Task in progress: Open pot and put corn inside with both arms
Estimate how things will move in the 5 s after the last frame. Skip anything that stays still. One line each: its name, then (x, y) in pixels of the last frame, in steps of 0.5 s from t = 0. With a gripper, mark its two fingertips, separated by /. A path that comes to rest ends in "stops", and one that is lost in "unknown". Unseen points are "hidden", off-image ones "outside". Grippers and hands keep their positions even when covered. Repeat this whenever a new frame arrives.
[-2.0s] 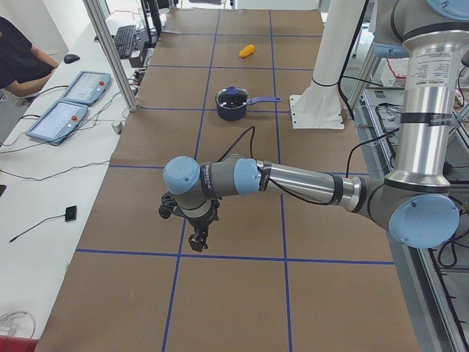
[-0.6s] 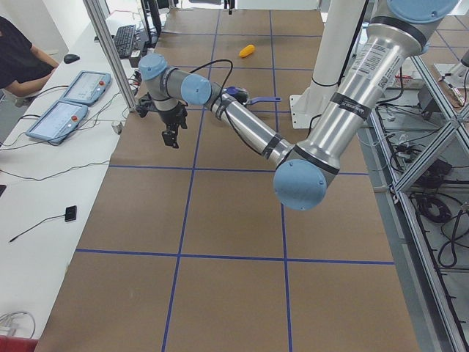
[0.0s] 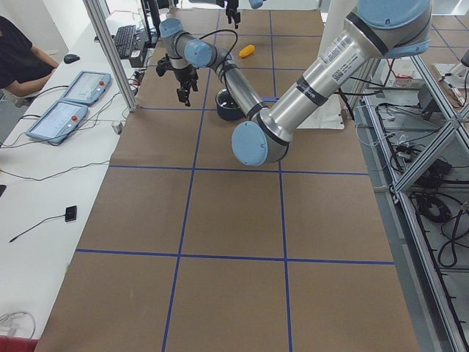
glass lid with blue knob: (232, 96) (232, 96) (232, 96) (232, 96) (232, 96) (232, 96) (232, 96) (232, 96) (232, 96) (230, 96) (223, 97)
robot's left gripper: (189, 106)/(196, 92) (200, 90)/(209, 79) (208, 90)/(217, 80) (215, 92)/(224, 81) (223, 95)/(231, 84) (227, 98)/(236, 87) (229, 98)/(237, 87) (231, 97)/(236, 89) (232, 97)/(237, 89) (230, 94)/(235, 86) (221, 95)/(226, 86)
robot's right gripper: (237, 31)/(231, 26) (242, 39)/(234, 35) (244, 45)/(236, 40) (247, 48)/(239, 44) (248, 50)/(240, 46) (249, 50)/(241, 46) (249, 51)/(241, 47) (249, 51)/(241, 47) (250, 52)/(242, 48) (251, 54)/(243, 50) (252, 55)/(245, 52)

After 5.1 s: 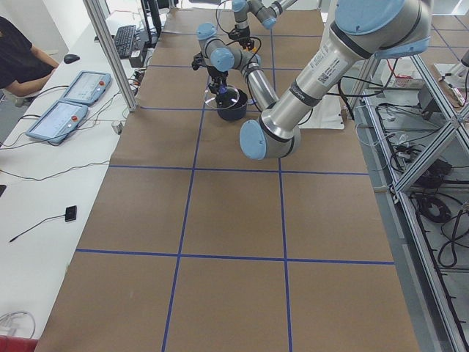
glass lid with blue knob: (221, 98) (212, 107) (208, 123) (205, 145) (203, 168) (200, 189) (202, 195) stops
yellow corn cob: (247, 51) (245, 51) (236, 49) (234, 57) (235, 69) (237, 78) (238, 83) (239, 85) (239, 90) (234, 99) (232, 104)
robot's left gripper: (219, 97)/(225, 88) (210, 107)/(216, 97) (204, 123)/(211, 114) (202, 144)/(210, 135) (199, 168)/(209, 159) (196, 191)/(206, 181) (197, 196)/(207, 186) (197, 196)/(209, 184) (194, 193)/(208, 179) (189, 187)/(203, 171) (181, 180)/(195, 164)
robot's right gripper: (251, 55)/(246, 53) (248, 54)/(245, 52) (237, 53)/(234, 51) (236, 59)/(233, 57) (238, 73)/(236, 71) (240, 83)/(238, 81) (240, 87)/(238, 84) (240, 89)/(238, 86) (243, 93)/(241, 90) (240, 88)/(236, 81) (225, 66)/(224, 60)

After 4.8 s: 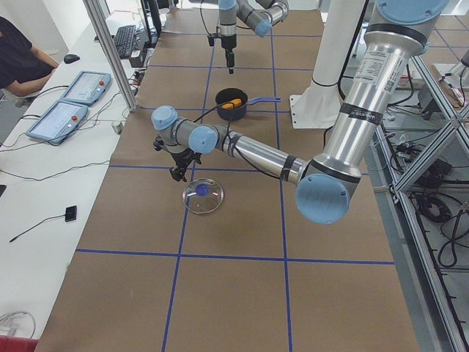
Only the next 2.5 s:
robot's left gripper: (185, 181)/(199, 165) (173, 183)/(187, 166) (161, 192)/(178, 174) (164, 218)/(182, 197) (175, 234)/(192, 212) (180, 239)/(196, 216)
robot's right gripper: (232, 76)/(229, 69) (217, 49)/(216, 43) (211, 26)/(210, 19) (208, 12)/(208, 4) (221, 3)/outside (234, 7)/(234, 1)

